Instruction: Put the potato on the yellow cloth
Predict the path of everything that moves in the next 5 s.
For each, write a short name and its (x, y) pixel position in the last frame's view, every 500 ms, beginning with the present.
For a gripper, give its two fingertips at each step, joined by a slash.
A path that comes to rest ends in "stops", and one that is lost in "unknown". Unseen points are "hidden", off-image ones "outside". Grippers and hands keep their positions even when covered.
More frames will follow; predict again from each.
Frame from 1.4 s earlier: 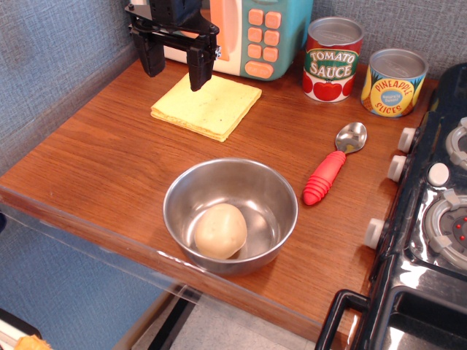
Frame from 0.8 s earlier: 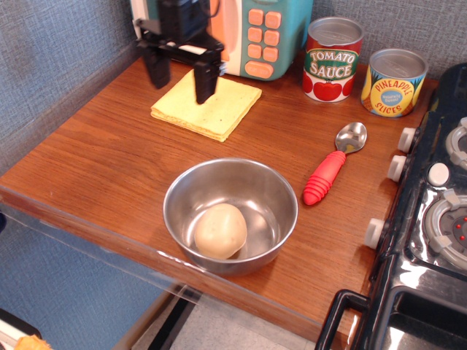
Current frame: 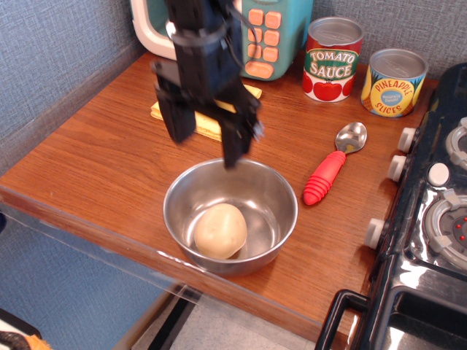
beige potato: (220, 231) (225, 232) (229, 233) (229, 239) (236, 226) (226, 128) (211, 69) (201, 69) (200, 74) (211, 85) (211, 85)
black robot gripper: (180, 142)/(230, 168) (197, 179)/(248, 202) (215, 215)/(267, 237) (211, 230)/(259, 250) (222, 213)/(267, 233) (211, 118)/(254, 132) (196, 63)/(236, 73) (186, 63)/(223, 73) (180, 65)/(218, 76) (182, 67)/(224, 77) (187, 51)/(231, 63)

